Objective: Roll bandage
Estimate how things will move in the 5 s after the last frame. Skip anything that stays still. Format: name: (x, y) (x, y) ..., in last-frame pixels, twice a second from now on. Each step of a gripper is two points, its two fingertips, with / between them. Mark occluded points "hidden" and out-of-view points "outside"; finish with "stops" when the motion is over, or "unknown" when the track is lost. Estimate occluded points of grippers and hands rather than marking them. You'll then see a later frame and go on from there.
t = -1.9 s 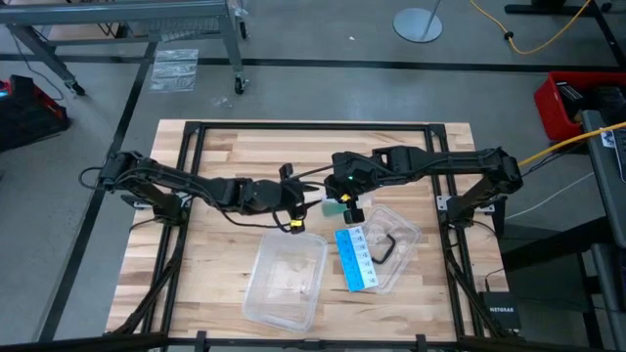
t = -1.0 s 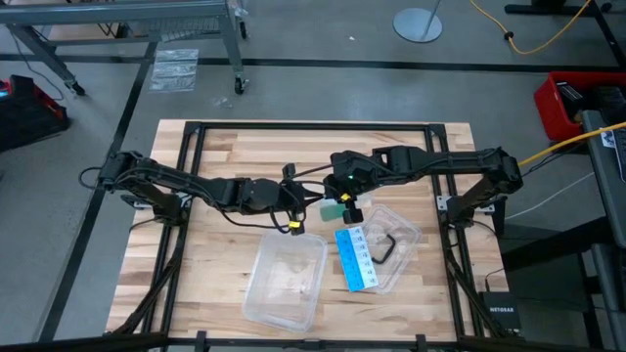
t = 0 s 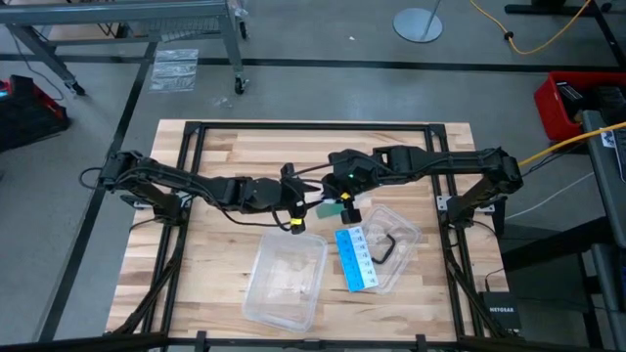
clear bag with green bandage roll: (335, 203) (331, 203) (330, 204) (318, 206) (304, 202) (296, 207) (291, 209) stops
robot's left gripper: (321, 190)/(323, 200) (324, 195)/(325, 197) (324, 199)/(324, 199) (318, 199)/(318, 199) (307, 198)/(307, 198) (292, 200)/(292, 200) (291, 208)/(291, 208) stops
robot's right gripper: (323, 198)/(322, 197) (319, 200)/(319, 199) (320, 200)/(320, 198) (323, 194)/(322, 185) (329, 200)/(328, 192) (318, 198)/(317, 190) (301, 206)/(300, 197) (292, 208)/(291, 199) (286, 208)/(285, 200) (286, 209)/(285, 201) (286, 206)/(286, 205)

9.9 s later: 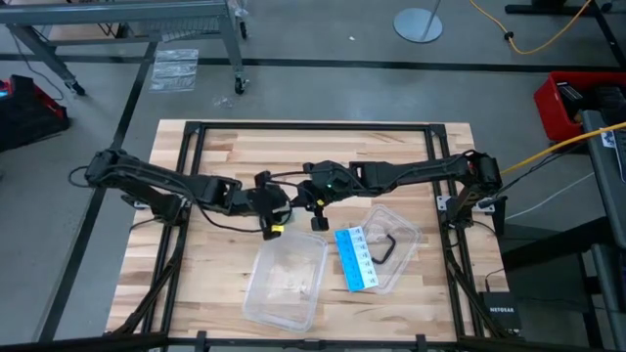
clear bag with green bandage roll: (286, 213) (286, 212) (290, 213) (291, 212) (291, 212) (290, 213) (288, 213) (289, 211) (291, 209) (291, 191) (315, 187)
robot's left gripper: (290, 201)/(292, 211) (294, 207)/(294, 207) (296, 207)/(296, 207) (295, 207)/(295, 207) (295, 208)/(295, 208) (296, 208)/(296, 208) (296, 208)/(296, 208) (295, 206)/(295, 206) (296, 205)/(296, 205) (294, 181)/(294, 181) (317, 178)/(317, 178)
robot's right gripper: (292, 205)/(291, 204) (292, 205)/(292, 204) (294, 209)/(294, 202) (294, 207)/(294, 205) (293, 207)/(292, 203) (294, 206)/(294, 206) (300, 207)/(300, 207) (301, 205)/(301, 202) (314, 197)/(314, 193) (365, 190)/(364, 187) (380, 200)/(380, 197)

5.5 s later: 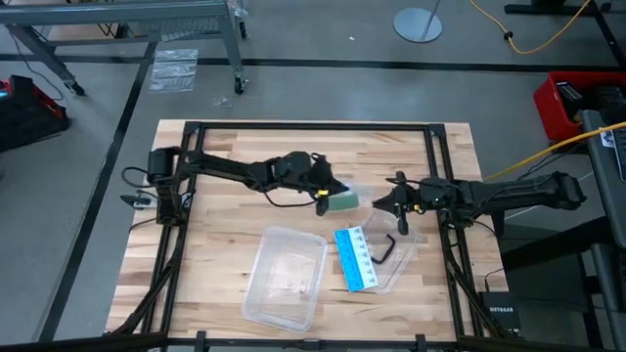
clear bag with green bandage roll: (346, 198) (347, 203) (348, 208) (348, 211) (348, 212) (346, 215) stops
robot's left gripper: (349, 189)/(349, 189) (350, 200)/(350, 200) (351, 206)/(351, 206) stops
robot's right gripper: (373, 206)/(373, 203) (367, 193)/(368, 187) (357, 204)/(357, 192) (346, 208)/(347, 196) (347, 209)/(347, 198) (348, 209)/(347, 203) (348, 209)/(347, 203) (348, 207)/(348, 206) (350, 209)/(350, 209) (349, 211)/(349, 204) (348, 210)/(348, 200)

